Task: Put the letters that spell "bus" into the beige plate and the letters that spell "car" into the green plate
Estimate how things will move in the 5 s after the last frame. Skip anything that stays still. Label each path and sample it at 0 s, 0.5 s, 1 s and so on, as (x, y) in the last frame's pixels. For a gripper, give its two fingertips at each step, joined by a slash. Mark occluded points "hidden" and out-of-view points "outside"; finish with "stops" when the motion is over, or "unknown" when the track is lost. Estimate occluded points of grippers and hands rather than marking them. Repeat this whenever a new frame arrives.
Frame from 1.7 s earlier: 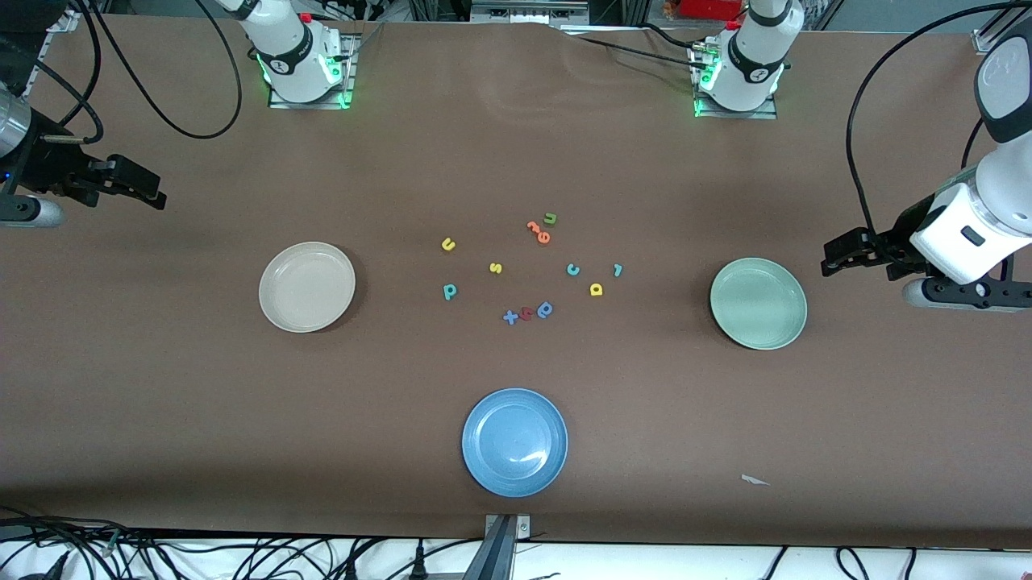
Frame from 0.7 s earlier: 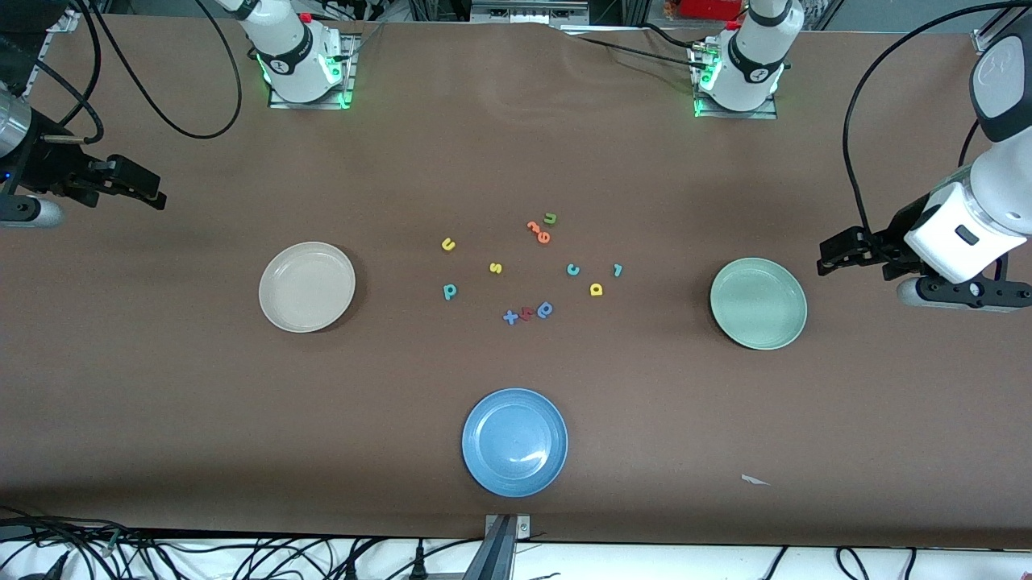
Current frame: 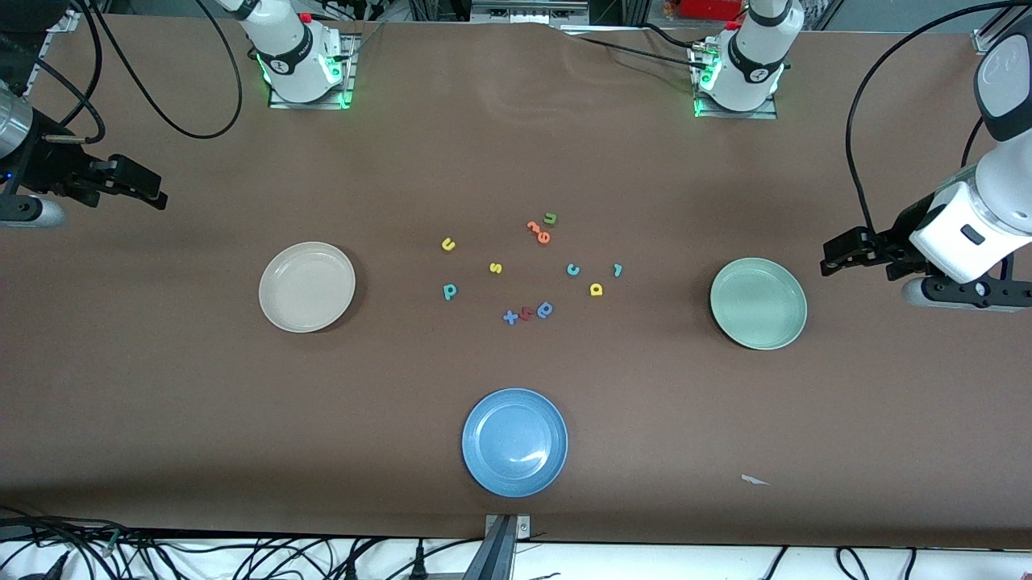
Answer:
robot's left gripper: (824, 269)/(885, 273) (824, 269)/(885, 273) (828, 270)/(889, 274) (825, 269)/(886, 274) (833, 275)/(892, 277) (833, 277)/(891, 279) (836, 277)/(894, 279) stops

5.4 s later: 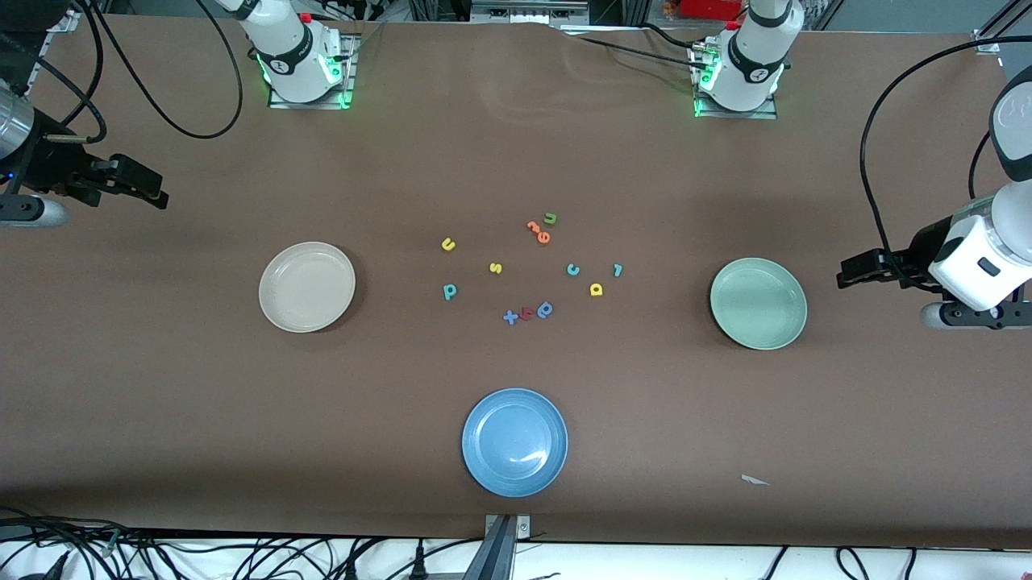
robot's left gripper: (840, 281)/(897, 281) (841, 281)/(897, 281) (841, 283)/(896, 282) (839, 288)/(892, 286) (824, 304)/(874, 300) (774, 305)/(823, 302) (675, 311)/(719, 301) (624, 299)/(664, 288) (607, 289)/(644, 279) (599, 276)/(630, 269) (605, 274)/(625, 269)
robot's right gripper: (102, 201)/(164, 203) (102, 201)/(164, 203) (141, 197)/(206, 195) (268, 210)/(327, 205) (370, 265)/(419, 264) (402, 281)/(438, 282) (419, 283)/(450, 283) (425, 286)/(455, 285) (431, 287)/(458, 287) (437, 291)/(461, 290) (444, 292)/(456, 291)

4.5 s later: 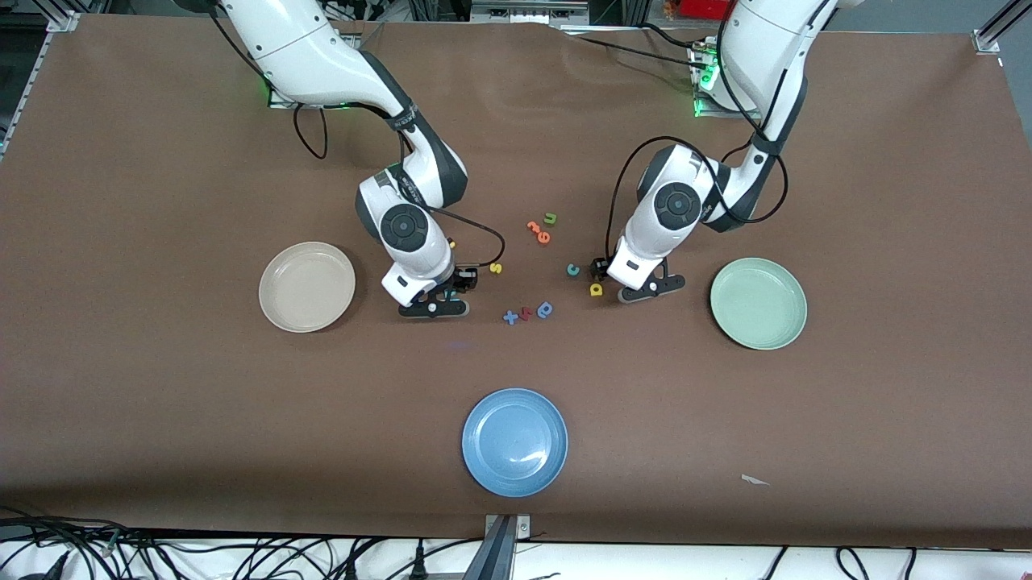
robot's left gripper: (599, 276)/(630, 269) (605, 274)/(625, 269) (612, 274)/(619, 272) (620, 281)/(625, 280) (690, 288)/(695, 287) (752, 297)/(758, 296) (741, 304)/(764, 302) (678, 305)/(719, 293) (600, 303)/(637, 286) (584, 308)/(618, 291) (580, 302)/(609, 289)
robot's right gripper: (437, 291)/(461, 290) (444, 291)/(456, 291) (412, 290)/(425, 289) (337, 280)/(350, 278) (320, 272)/(339, 271) (326, 264)/(369, 264) (397, 237)/(429, 251) (421, 236)/(447, 253) (433, 237)/(455, 252) (443, 242)/(452, 249) (438, 239)/(447, 245)

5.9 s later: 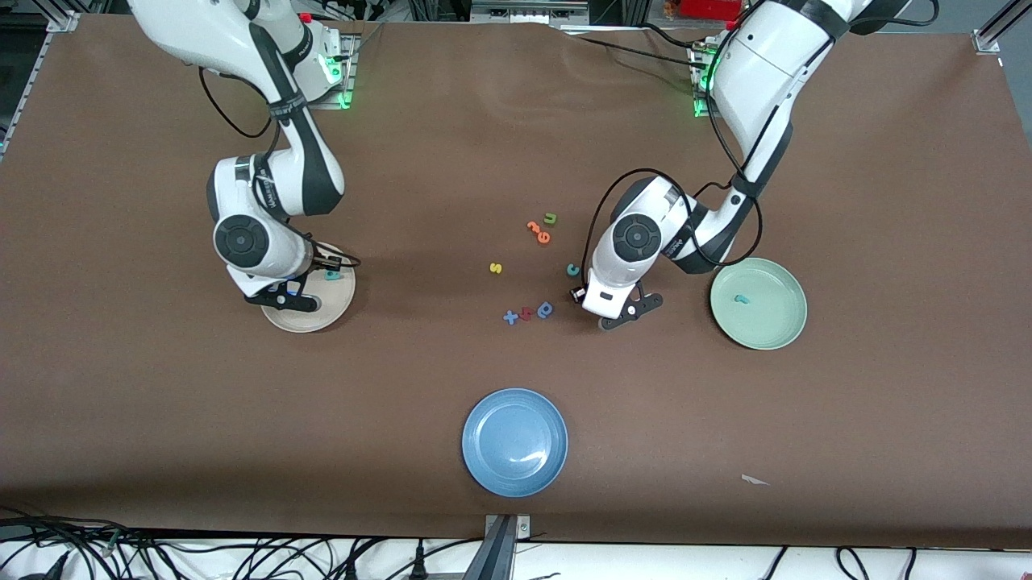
robot's left gripper: (588, 296)/(599, 291) (630, 304)/(642, 298) (708, 302)/(721, 298) (737, 296)/(750, 294) (726, 297)/(758, 293) (699, 299)/(741, 291) (630, 291)/(671, 278) (588, 280)/(627, 266) (567, 276)/(603, 262) (561, 268)/(592, 256) (564, 267)/(586, 258)
robot's right gripper: (310, 262)/(322, 265) (290, 263)/(318, 267) (361, 244)/(402, 258) (432, 246)/(465, 269) (477, 257)/(512, 270) (486, 258)/(512, 266) (482, 263)/(504, 269) (487, 266)/(500, 269) (479, 274)/(490, 277) (401, 277)/(414, 278) (317, 282)/(330, 280)

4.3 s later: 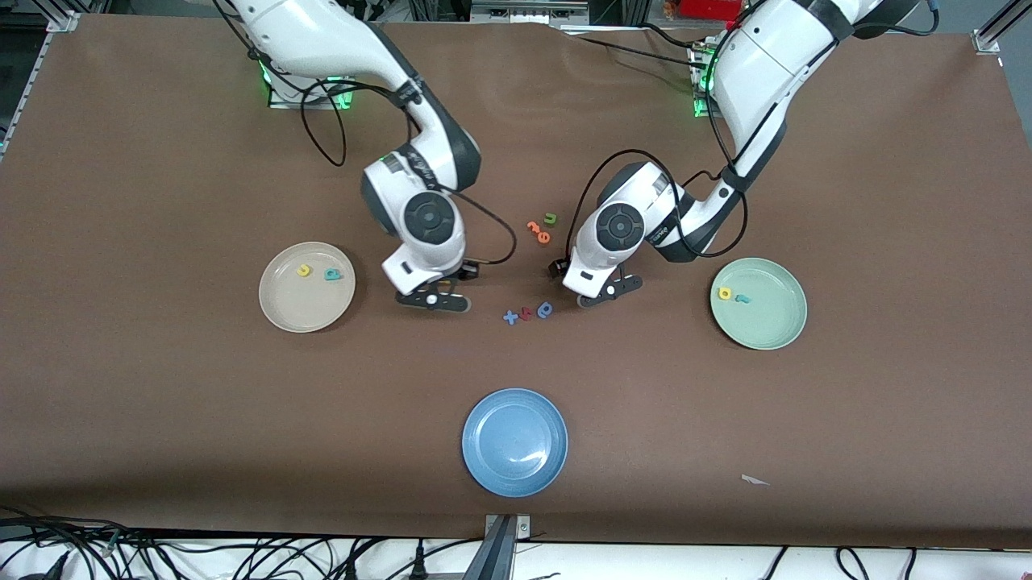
robot's left gripper: (561, 270)/(596, 257) (563, 267)/(588, 258) (562, 272)/(583, 264) (564, 272)/(581, 265) (567, 271)/(577, 266) (608, 293)/(619, 288) (712, 306)/(724, 303) (771, 311)/(783, 310) (777, 314)/(789, 313) (771, 317)/(795, 315) (782, 332)/(827, 328)
robot's right gripper: (436, 276)/(449, 278) (340, 278)/(353, 278) (288, 290)/(302, 288) (276, 293)/(318, 286) (235, 262)/(289, 254) (151, 220)/(218, 211) (67, 211)/(133, 209) (42, 197)/(102, 199) (63, 210)/(123, 206) (69, 215)/(130, 209) (83, 223)/(144, 216)

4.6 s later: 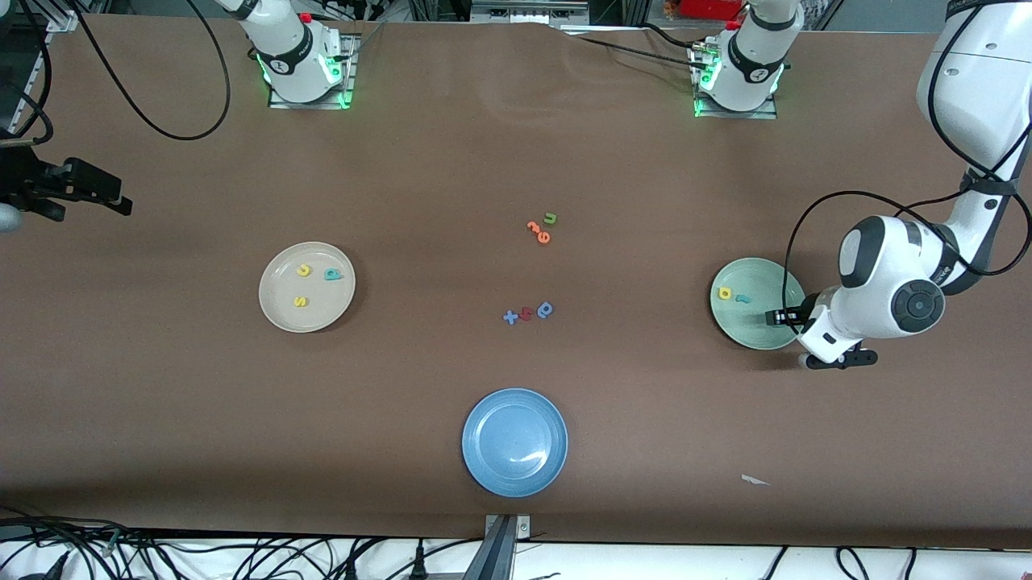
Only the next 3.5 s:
robot's left gripper: (771, 318)/(798, 315) (785, 334)/(831, 330) (828, 311)/(883, 305) (847, 293)/(906, 286) (842, 297)/(903, 289) (845, 284)/(905, 279) stops
robot's right gripper: (67, 216)/(128, 211) (85, 223)/(147, 215) (88, 223)/(150, 214) (88, 223)/(150, 214) (85, 218)/(150, 210) stops

